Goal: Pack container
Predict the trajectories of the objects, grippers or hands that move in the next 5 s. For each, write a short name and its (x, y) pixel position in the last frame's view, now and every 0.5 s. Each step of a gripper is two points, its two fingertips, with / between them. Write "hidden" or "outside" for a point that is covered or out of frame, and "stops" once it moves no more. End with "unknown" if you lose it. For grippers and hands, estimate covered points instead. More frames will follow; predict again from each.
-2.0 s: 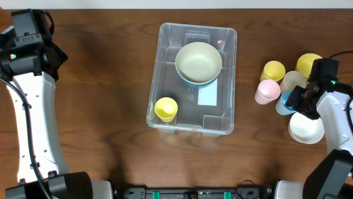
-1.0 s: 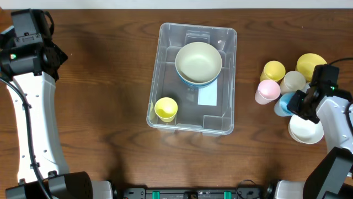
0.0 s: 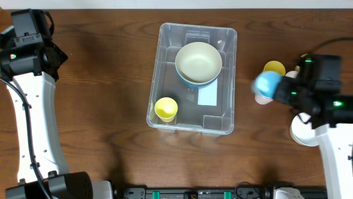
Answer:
blue cup: (266, 85) (194, 86) (165, 102) (167, 108) stops
robot's right gripper: (278, 87)/(278, 87) (200, 80)/(200, 80) (176, 97)/(176, 97) (175, 102)/(182, 98) (221, 91)/(237, 90) (320, 100)/(336, 114) (311, 119)/(322, 131) (296, 124)/(306, 132) (294, 119)/(304, 125) (291, 120)/(299, 125) (295, 124)/(295, 124)

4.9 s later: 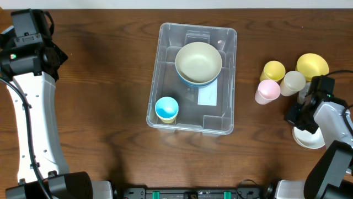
white bowl: (310, 133) (313, 134) (254, 79) hidden (202, 107) stops
grey bowl: (315, 98) (315, 98) (315, 98) (315, 98) (315, 98) (315, 98) (315, 98) (315, 98) (315, 98) (311, 95) (301, 88)
robot's right gripper: (295, 123)/(295, 123) (300, 120)/(300, 120) (236, 82)/(236, 82) (193, 99)/(193, 99) (188, 103)/(197, 98) (226, 85)/(242, 82) (330, 82)/(347, 94) (348, 95)/outside (329, 102)/(338, 115) (319, 109)/(327, 118) (320, 116)/(320, 116)

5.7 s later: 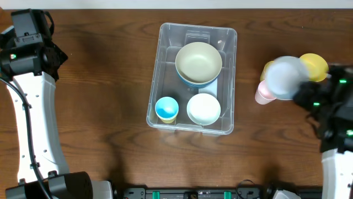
grey bowl: (287, 78) (255, 90) (223, 101) (204, 108) stops
yellow bowl: (312, 68) (312, 68) (312, 68) (312, 68) (312, 68) (311, 68) (309, 67) (307, 67) (284, 65) (261, 64) (229, 76)
robot's right gripper: (298, 84)/(298, 84) (221, 87)/(222, 86) (210, 94)/(223, 92) (264, 75)/(281, 79) (343, 77)/outside (328, 71)/(342, 87) (318, 70)/(329, 83) (318, 77)/(319, 78) (332, 74)/(332, 74) (325, 49)/(325, 49) (234, 79)/(234, 79)

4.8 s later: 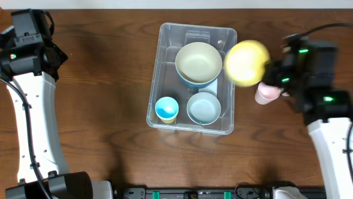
yellow bowl: (247, 63) (201, 95) (204, 108) stops
pink cup: (268, 92) hidden hidden (268, 92) (268, 92) (268, 92) (267, 92) (266, 95) (253, 94) (216, 84) (179, 74)
robot's right gripper: (261, 67)/(261, 67) (217, 89)/(217, 89) (215, 89)/(230, 87) (291, 82)/(308, 89) (284, 87)/(297, 95) (278, 92)/(286, 97) (276, 95)/(283, 99) (277, 97)/(279, 98) (279, 100)/(279, 100) (264, 68)/(264, 68) (190, 70)/(190, 70)

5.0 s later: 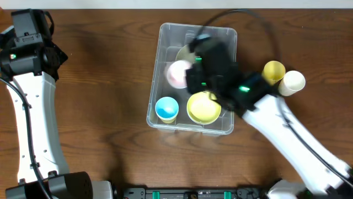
pink cup: (179, 74) (172, 79) (174, 83) (174, 85) (174, 87) stops
robot's right gripper: (190, 70)/(190, 70) (180, 76)/(180, 76) (185, 79)/(185, 79) (185, 80)/(185, 80) (185, 82)/(185, 82) (178, 86)/(184, 84) (193, 75)/(203, 73) (285, 61)/(298, 65) (309, 86)/(320, 93) (299, 87)/(306, 92) (299, 93)/(300, 94)

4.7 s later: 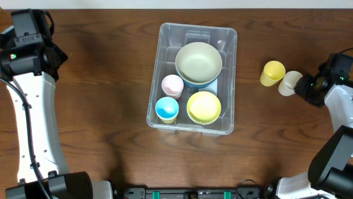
cream cup: (291, 83) (290, 90) (293, 74) (215, 73) (185, 81) (176, 85) (173, 85) stops
robot's right gripper: (298, 88)/(304, 93) (299, 97)/(299, 97) (300, 78)/(300, 78) (219, 67)/(219, 67) (184, 84)/(184, 84) (184, 80)/(184, 80) (186, 79)/(186, 79) (180, 80)/(194, 75) (252, 46)/(283, 51) (299, 52)/(327, 67) (275, 68)/(294, 78)

